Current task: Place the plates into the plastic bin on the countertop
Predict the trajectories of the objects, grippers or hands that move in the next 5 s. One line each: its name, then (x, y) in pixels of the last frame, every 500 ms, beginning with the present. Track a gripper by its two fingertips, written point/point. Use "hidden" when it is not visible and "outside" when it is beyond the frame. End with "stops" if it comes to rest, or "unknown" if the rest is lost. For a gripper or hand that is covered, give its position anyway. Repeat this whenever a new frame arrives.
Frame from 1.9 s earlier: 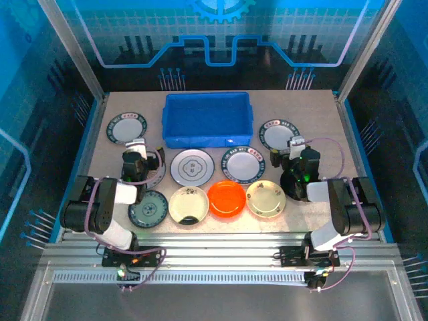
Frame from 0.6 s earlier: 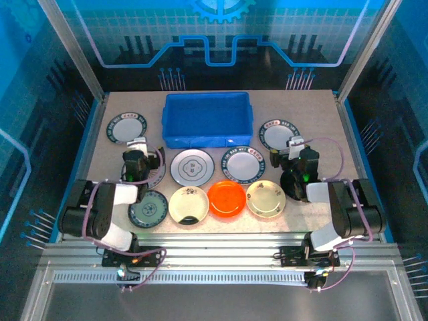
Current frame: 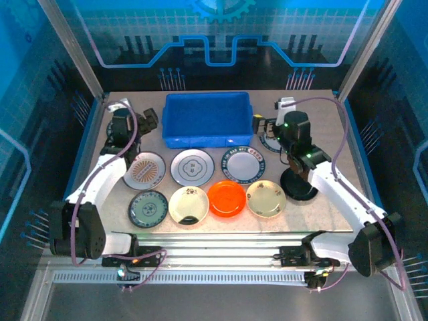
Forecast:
white plate with green lettered rim: (126, 128) (126, 128) (126, 128) (126, 128) (126, 128) (126, 128) (126, 128) (129, 125) (139, 119) (171, 104) (205, 98)
robot's left gripper: (126, 122)/(149, 113) (107, 143)/(114, 127) (113, 145)/(115, 135) (113, 142)/(115, 134) (114, 144)/(116, 135) (113, 144)/(116, 136) (116, 145)/(118, 138) (120, 135)/(120, 135) (121, 132)/(121, 132) (122, 109)/(122, 109) (178, 104)/(179, 104)
robot's right gripper: (259, 117)/(284, 114) (227, 135)/(248, 134) (228, 134)/(244, 135) (228, 132)/(243, 135) (226, 131)/(241, 134) (225, 130)/(240, 133) (224, 128)/(238, 132) (224, 128)/(237, 132) (222, 128)/(236, 131) (224, 121)/(239, 122) (232, 112)/(245, 118)

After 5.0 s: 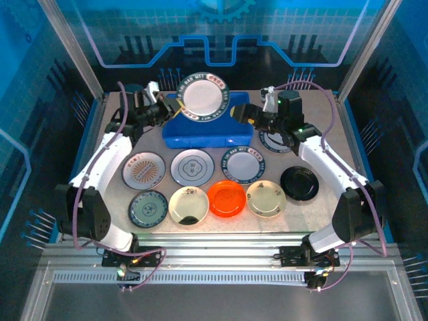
white plate with green lettered rim: (203, 97) (223, 108) (219, 104) (200, 107) (191, 117) (191, 121) (191, 123) stops
robot's left gripper: (182, 105)/(182, 105) (202, 114)/(202, 114) (182, 125)/(197, 113) (170, 132)/(185, 121) (171, 137)/(186, 126) (171, 140)/(186, 130) (171, 142)/(186, 131) (166, 140)/(182, 129) (161, 147)/(176, 138) (182, 151)/(196, 143) (189, 148)/(202, 140)
robot's right gripper: (232, 112)/(245, 118) (235, 112)/(240, 116) (233, 105)/(233, 105) (211, 108)/(211, 109) (203, 116)/(204, 116) (201, 122)/(202, 123) (198, 123)/(207, 128) (205, 103)/(215, 107) (231, 119)/(243, 120) (301, 162)/(311, 170) (303, 188)/(309, 198)

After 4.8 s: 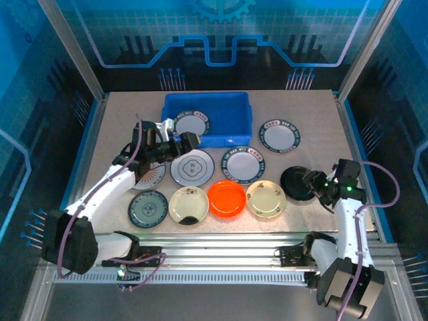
black plate: (299, 183) (299, 183) (299, 183) (299, 183) (298, 181) (297, 179) (295, 171) (291, 150) (242, 146) (227, 143) (225, 131)
robot's left gripper: (185, 149)/(199, 141) (190, 147)/(203, 139) (193, 146)/(206, 139) (194, 146)/(207, 139) (194, 146)/(207, 138) (194, 148)/(207, 140) (196, 145)/(209, 137) (206, 143)/(219, 137) (211, 148)/(226, 144) (215, 146)/(216, 145) (211, 139)/(212, 139)
robot's right gripper: (307, 179)/(314, 189) (306, 189)/(311, 199) (302, 197)/(307, 206) (302, 196)/(305, 202) (303, 197)/(304, 200) (305, 194)/(305, 195) (307, 190)/(308, 190) (309, 167)/(310, 167) (264, 156)/(264, 156) (245, 150)/(246, 150) (245, 145)/(252, 151)

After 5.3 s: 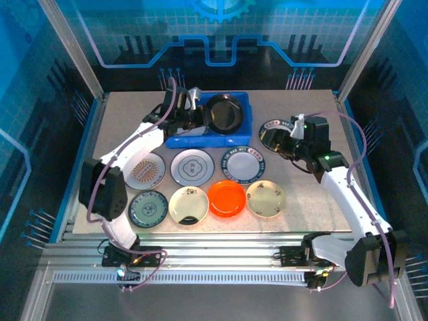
robot's left gripper: (211, 117)/(212, 117) (212, 108)/(213, 108) (214, 117)/(215, 117) (213, 120)/(217, 117) (213, 119)/(223, 113) (211, 124)/(226, 116) (208, 117)/(226, 109) (205, 126)/(225, 123) (180, 152)/(201, 149) (148, 167)/(163, 154) (141, 171)/(151, 155)
robot's right gripper: (262, 137)/(270, 143) (271, 135)/(278, 142) (275, 138)/(281, 145) (274, 141)/(281, 148) (274, 141)/(281, 148) (274, 142)/(281, 149) (274, 142)/(281, 149) (274, 149)/(281, 156) (243, 155)/(251, 157) (197, 172)/(204, 170) (168, 183)/(173, 181)

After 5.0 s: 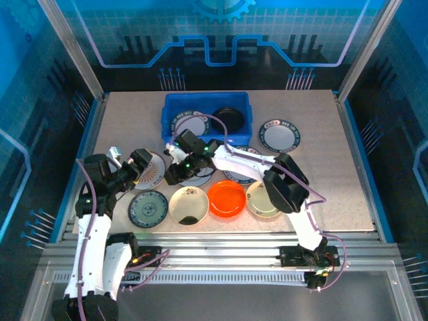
green plate with blue floral pattern: (148, 209) (148, 209) (148, 209) (148, 209) (145, 213) (145, 193) (170, 154) (181, 146) (183, 142) (196, 130) (211, 116)
robot's left gripper: (141, 171)/(151, 155) (140, 170)/(149, 154) (140, 173)/(149, 156) (141, 175)/(149, 158) (141, 175)/(149, 158) (140, 170)/(149, 154) (137, 156)/(151, 144) (161, 154)/(169, 150) (168, 145)/(168, 145) (176, 124)/(176, 124) (199, 111)/(199, 111)
robot's right gripper: (167, 183)/(172, 181) (162, 191)/(167, 188) (163, 195)/(167, 193) (158, 201)/(163, 199) (161, 201)/(161, 201) (162, 184)/(163, 184) (186, 154)/(186, 154) (201, 142)/(201, 142) (205, 141)/(209, 142) (231, 130)/(240, 133) (245, 147)/(255, 150)

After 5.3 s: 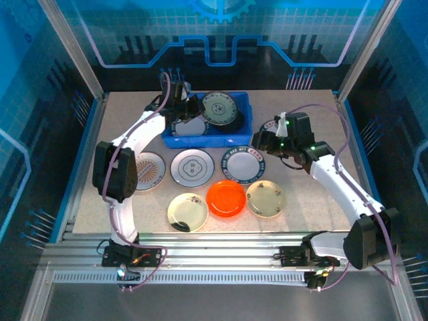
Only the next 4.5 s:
green plate with blue floral pattern: (219, 108) (223, 110) (225, 117) (226, 120) stops
robot's left gripper: (203, 109)/(204, 109) (210, 110)/(210, 109) (211, 120)/(212, 120) (207, 121)/(216, 115) (207, 120)/(218, 114) (202, 105)/(217, 99) (191, 135)/(207, 130) (193, 154)/(207, 149) stops
robot's right gripper: (253, 141)/(263, 145) (258, 141)/(268, 145) (258, 141)/(268, 145) (257, 142)/(267, 147) (258, 142)/(268, 147) (265, 138)/(275, 142) (269, 148)/(281, 153) (284, 151)/(293, 158) (287, 153)/(291, 160) (286, 148)/(290, 154)

